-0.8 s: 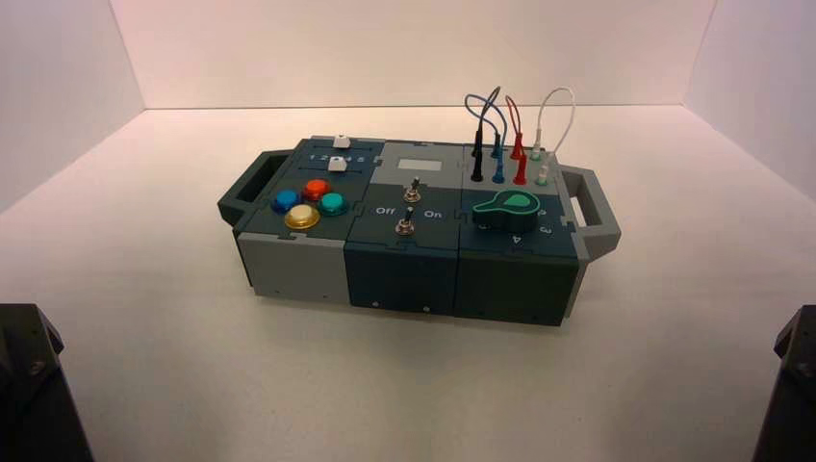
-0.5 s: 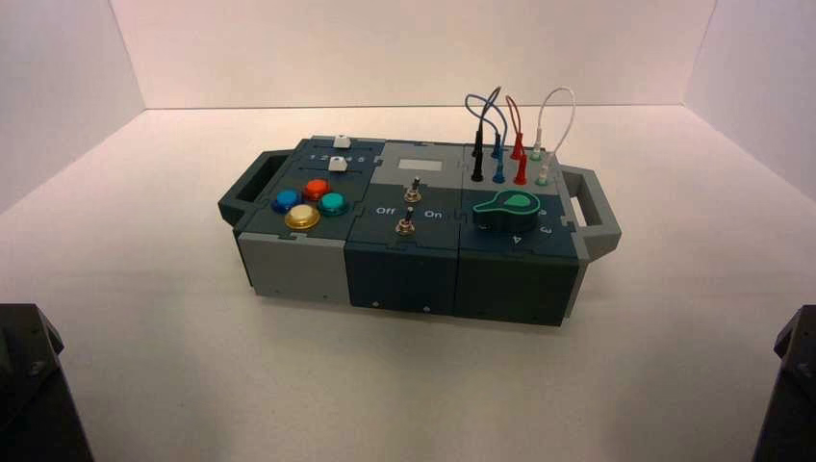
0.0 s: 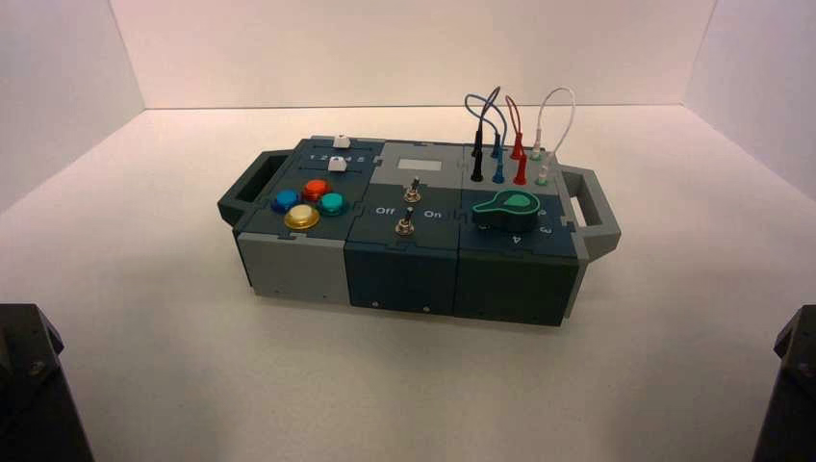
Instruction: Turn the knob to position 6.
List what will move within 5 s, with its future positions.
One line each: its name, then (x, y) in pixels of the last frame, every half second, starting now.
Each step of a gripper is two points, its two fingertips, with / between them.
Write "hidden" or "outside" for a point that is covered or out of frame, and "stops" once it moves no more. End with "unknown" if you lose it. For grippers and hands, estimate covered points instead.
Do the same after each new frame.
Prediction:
robot's left gripper: outside outside (207, 5)/(207, 5) (257, 60)/(257, 60) (292, 119)/(292, 119) (294, 126)/(294, 126) (294, 127)/(294, 127) (289, 138)/(289, 138) stops
robot's right gripper: outside (569, 50)/(569, 50) (499, 165)/(500, 165) (498, 194)/(499, 194) (495, 213)/(496, 213) (478, 202)/(478, 202) (476, 203)/(476, 203) (471, 194)/(471, 195) (470, 194)/(471, 195) (467, 185)/(468, 186) (486, 165)/(487, 165)

